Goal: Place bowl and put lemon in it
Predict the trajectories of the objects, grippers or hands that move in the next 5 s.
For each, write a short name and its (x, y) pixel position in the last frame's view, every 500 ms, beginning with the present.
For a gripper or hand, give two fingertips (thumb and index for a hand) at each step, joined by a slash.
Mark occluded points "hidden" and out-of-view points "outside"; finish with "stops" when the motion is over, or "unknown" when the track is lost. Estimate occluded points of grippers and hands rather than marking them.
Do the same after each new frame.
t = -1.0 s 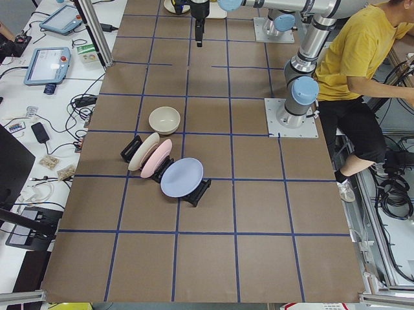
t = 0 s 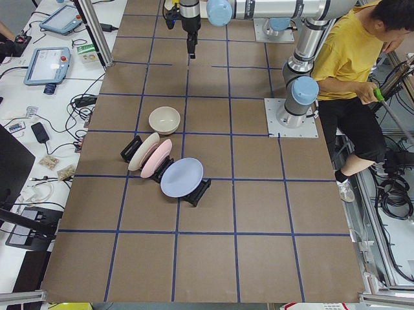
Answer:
cream bowl: (164, 120) (164, 120) (164, 120) (164, 120) (165, 118) (165, 115) (166, 98) (172, 78) (180, 58) (183, 57) (184, 58)
yellow lemon: (179, 3) (179, 3) (179, 3) (179, 3) (179, 3) (179, 3) hidden hidden hidden hidden (190, 12)
green-handled reacher stick: (395, 118) (345, 136) (343, 154) (345, 158) (351, 163) (358, 168) (377, 125) (383, 105) (384, 98) (384, 95) (385, 94)
right gripper: (192, 58)/(192, 54) (171, 100)/(171, 96) (160, 127)/(161, 121) (159, 135)/(160, 129) (161, 134)/(161, 129) (162, 130)/(162, 128) (162, 112)/(162, 110) (170, 91)/(170, 89) (180, 70)/(181, 68) (183, 68)/(183, 65) (182, 66)/(182, 63)
left gripper: outside outside outside (178, 3)/(179, 0) (178, 4)/(179, 0) (178, 5)/(179, 1) outside outside outside outside (188, 16)/(189, 10)
hand on the left: (377, 90)/(378, 98) (354, 111)/(349, 118) (352, 123)/(346, 130) (356, 130)/(349, 137) (359, 137)/(353, 144) (361, 145)/(358, 152) (375, 117)/(374, 124) (382, 101)/(381, 109) (386, 94)/(384, 101) (388, 91)/(386, 98) (392, 88)/(393, 96)
hand on the right: (384, 46)/(384, 52) (362, 94)/(364, 99) (348, 113)/(353, 120) (350, 119)/(354, 127) (349, 118)/(353, 125) (346, 114)/(349, 121) (346, 115)/(345, 123) (346, 115)/(343, 122) stops

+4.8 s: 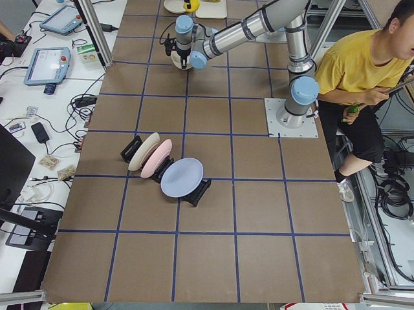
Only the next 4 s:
yellow lemon: (191, 5) (189, 20) (187, 35) (187, 46) (186, 56) stops
green-handled reacher stick: (384, 94) (385, 93) (385, 92) (380, 92) (375, 92) stops
right gripper: (184, 69)/(184, 67) (180, 62)/(180, 59) (177, 56)/(178, 52) (181, 54)/(181, 50) (184, 53)/(184, 49) (187, 51)/(187, 47) (190, 49)/(190, 46) stops
left gripper: (189, 9)/(190, 3) (187, 24)/(188, 18) (184, 38)/(186, 33) (184, 50)/(185, 44) (184, 59)/(185, 53) (183, 58)/(184, 51) (182, 56)/(182, 50) (179, 46)/(179, 40) (174, 26)/(174, 21)
hand on the left: (389, 89)/(387, 97) (397, 87)/(399, 94) (404, 85)/(411, 90) (405, 70)/(410, 76) (406, 58)/(410, 65) (407, 59)/(410, 66) (408, 61)/(411, 68) (408, 63)/(410, 70) (408, 66)/(408, 73)
hand on the right: (345, 112)/(343, 119) (345, 114)/(343, 120) (344, 116)/(342, 122) (342, 119)/(339, 126) (340, 121)/(337, 130) stops

